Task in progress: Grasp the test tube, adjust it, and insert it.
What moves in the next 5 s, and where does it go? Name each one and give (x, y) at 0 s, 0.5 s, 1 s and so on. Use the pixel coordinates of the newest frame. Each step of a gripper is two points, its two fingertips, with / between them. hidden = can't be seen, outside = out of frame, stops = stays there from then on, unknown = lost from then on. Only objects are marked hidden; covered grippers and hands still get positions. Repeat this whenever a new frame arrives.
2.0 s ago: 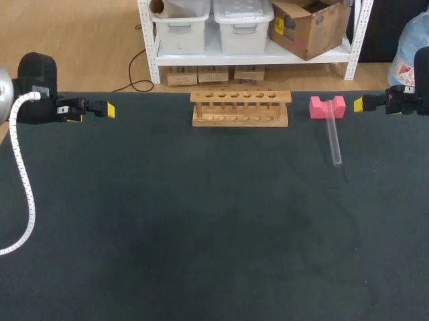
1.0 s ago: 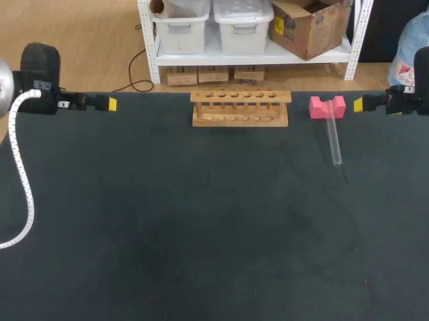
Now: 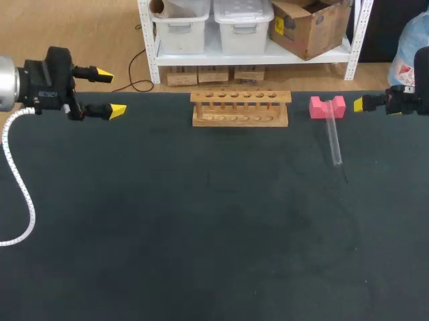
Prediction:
robot's left gripper: (111, 79)/(122, 108) (125, 75)/(132, 102) (140, 75)/(146, 100) (144, 74)/(148, 97) stops
robot's right gripper: (357, 107)/(387, 109) (357, 107)/(387, 109) (357, 107)/(387, 109) (357, 107)/(387, 109) (351, 103)/(382, 98) (338, 98)/(372, 95) (335, 108)/(372, 104) (321, 116)/(359, 111) (318, 118)/(356, 113) (311, 128)/(349, 125) (313, 132)/(350, 129)

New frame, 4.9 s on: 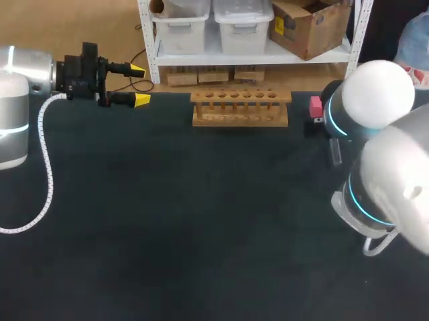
clear glass test tube: (333, 133) (333, 133) (333, 133) (332, 133) (330, 132) (331, 126) (332, 120) (317, 112) (287, 107) (272, 110) (257, 114)
robot's right gripper: (314, 132)/(351, 128) (315, 136)/(347, 133) (314, 138)/(345, 135) (319, 138)/(341, 136) (326, 136)/(335, 136) (330, 137)/(338, 137) (331, 127)/(339, 127) (317, 114)/(326, 114) (283, 111)/(292, 111) (259, 117)/(268, 116) (253, 121)/(262, 121)

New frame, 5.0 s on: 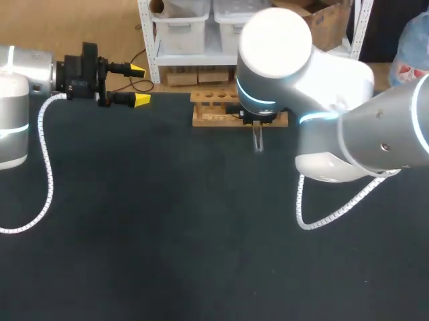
clear glass test tube: (257, 114) (254, 123) (253, 123) (253, 115) (257, 80) (262, 57) (263, 54) (265, 51) (266, 50) (266, 53) (267, 57)
robot's right gripper: (253, 121)/(262, 121) (252, 129)/(260, 128) (251, 129)/(259, 128) (250, 119)/(259, 119) (254, 81)/(263, 81) (258, 59)/(267, 59) (259, 51)/(267, 51) (259, 52)/(268, 52) (261, 53)/(269, 54) (262, 56)/(270, 56) (263, 59)/(271, 59)

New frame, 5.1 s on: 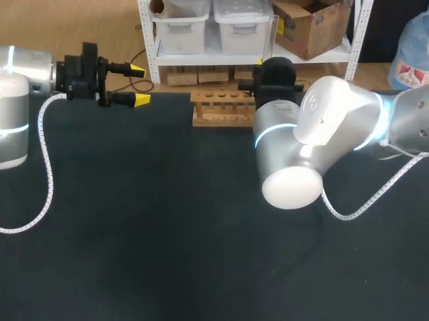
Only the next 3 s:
clear glass test tube: (267, 58) (261, 65) (261, 72) (260, 76) (260, 80) stops
robot's right gripper: (262, 60)/(271, 60) (258, 66)/(266, 67) (257, 73)/(265, 74) (257, 79)/(264, 80) (255, 83)/(265, 84) (243, 83)/(276, 84) (247, 83)/(284, 81)

